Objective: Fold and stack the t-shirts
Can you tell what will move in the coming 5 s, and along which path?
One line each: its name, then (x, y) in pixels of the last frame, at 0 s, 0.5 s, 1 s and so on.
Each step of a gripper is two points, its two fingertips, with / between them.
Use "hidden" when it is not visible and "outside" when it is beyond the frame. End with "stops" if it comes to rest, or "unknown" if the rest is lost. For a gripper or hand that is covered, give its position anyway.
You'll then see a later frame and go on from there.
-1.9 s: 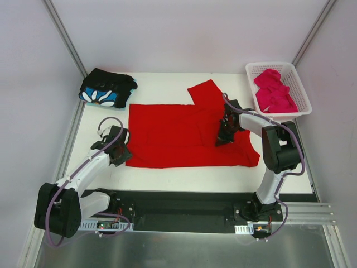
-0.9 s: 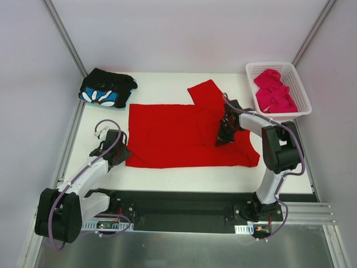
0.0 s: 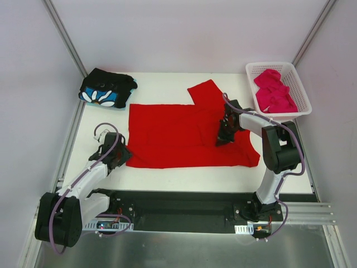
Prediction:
robot's left gripper: (125, 157)/(130, 154) (126, 165)/(131, 162) (122, 163)/(126, 160) (124, 159)/(127, 155) (129, 160)/(132, 157) (128, 168)/(132, 165) (127, 163)/(131, 160) (140, 135)/(145, 132) (146, 126)/(151, 123) (148, 116)/(154, 114) (149, 109)/(155, 106)
robot's right gripper: (217, 145)/(217, 145) (217, 145)/(217, 145) (217, 145)/(217, 145) (217, 145)/(217, 145) (217, 145)/(217, 145) (218, 145)/(218, 145) (218, 145)/(218, 145) (221, 138)/(221, 138) (214, 120)/(216, 120) (209, 101)/(213, 102) (218, 94)/(221, 96)

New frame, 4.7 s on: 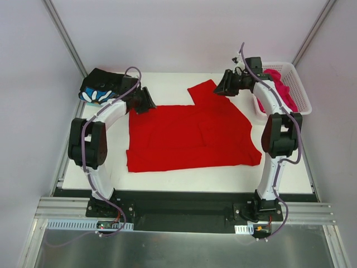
red t-shirt: (193, 134) (193, 134) (193, 134) (193, 134) (193, 134) (193, 134) (193, 134) (196, 140) (201, 151) (198, 154) (196, 156)
robot's left gripper: (149, 109)/(155, 107) (147, 110)/(154, 106) (144, 115)/(154, 112) (138, 145)/(149, 142) (147, 155)/(157, 152) (146, 162)/(156, 159) (144, 163)/(155, 159) (142, 168)/(152, 163) (140, 172)/(150, 167) (141, 179)/(151, 174) (141, 182)/(152, 178)
robot's right gripper: (214, 93)/(218, 94) (218, 97)/(221, 99) (221, 118)/(226, 119) (232, 146)/(238, 146) (236, 138)/(241, 138) (234, 131)/(240, 132) (224, 133)/(228, 134) (232, 144)/(236, 145) (235, 160)/(239, 161) (235, 158)/(239, 159) (234, 151)/(238, 152)

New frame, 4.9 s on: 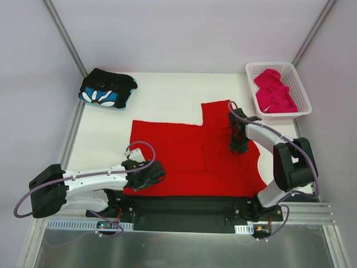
robot's left gripper: (141, 183)/(152, 178) (149, 140)/(166, 134) (154, 121)/(170, 116) (156, 119)/(171, 115) (156, 115)/(171, 111) stops
robot's right gripper: (235, 153)/(238, 153) (230, 119)/(237, 121) (231, 105)/(237, 107) (225, 104)/(232, 106) (229, 100)/(236, 103) (226, 98)/(232, 102) (225, 99)/(230, 103) (224, 100)/(230, 103) (227, 99)/(233, 103) (230, 96)/(237, 100) (231, 96)/(238, 100)

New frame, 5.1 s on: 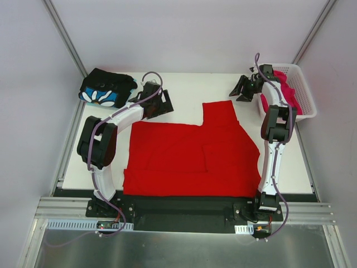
robot's left gripper: (157, 114)/(172, 109) (157, 117)/(172, 112) (157, 117)/(171, 112) (157, 117)/(172, 112) (157, 118)/(172, 113) (158, 118)/(172, 113) (157, 121)/(171, 114) (157, 120)/(171, 114) (156, 121)/(170, 114) (138, 126)/(150, 115) (135, 122)/(147, 112)
robot's right gripper: (231, 96)/(237, 100) (227, 99)/(233, 103) (227, 100)/(233, 104) (228, 102)/(235, 104) (230, 100)/(239, 101) (229, 98)/(237, 99) (228, 103)/(236, 105) (228, 104)/(233, 106) (229, 107)/(229, 107) stops

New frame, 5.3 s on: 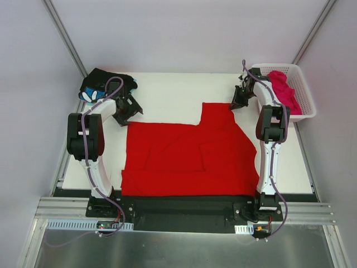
red t-shirt: (194, 156) (194, 156) (194, 156) (194, 156) (194, 153) (194, 149) (194, 149) (194, 150) (194, 152) (194, 155) (193, 159)
robot's left gripper: (130, 123)/(142, 113) (125, 122)/(135, 113) (130, 122)/(132, 120) (130, 123)/(130, 123) (131, 117)/(131, 117) (131, 113)/(131, 113) (132, 116)/(132, 116) (131, 118)/(131, 117) (129, 123)/(129, 123) (127, 128)/(127, 128) (123, 131)/(124, 131)
robot's right gripper: (230, 109)/(230, 109) (230, 109)/(230, 109) (230, 110)/(230, 110) (230, 109)/(230, 109) (231, 102)/(231, 102) (234, 97)/(234, 97) (231, 95)/(231, 95) (232, 91)/(232, 91) (234, 104)/(234, 104) (237, 112)/(237, 112) (243, 120)/(243, 120)

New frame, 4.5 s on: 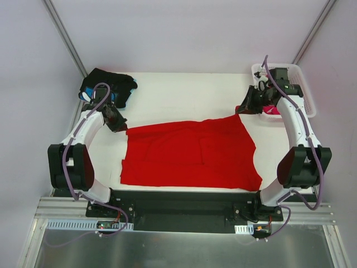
red t-shirt: (194, 155) (193, 159) (191, 164) stops
robot's left gripper: (127, 128)/(127, 128) (123, 131)/(124, 131) (122, 138)/(122, 138) (121, 140)/(121, 140) (121, 146)/(122, 145) (121, 143)/(122, 142) (138, 144)/(140, 143) (152, 137)/(153, 136) (162, 143)/(163, 142) (162, 151)/(162, 151) (158, 152)/(159, 152)
robot's right gripper: (237, 112)/(237, 112) (243, 121)/(243, 121) (244, 137)/(244, 137) (245, 143)/(245, 143) (246, 147)/(250, 148) (244, 146)/(252, 148) (216, 146)/(221, 146) (213, 147)/(218, 146) (213, 148)/(218, 148) (208, 149)/(208, 149) (211, 149)/(211, 149)

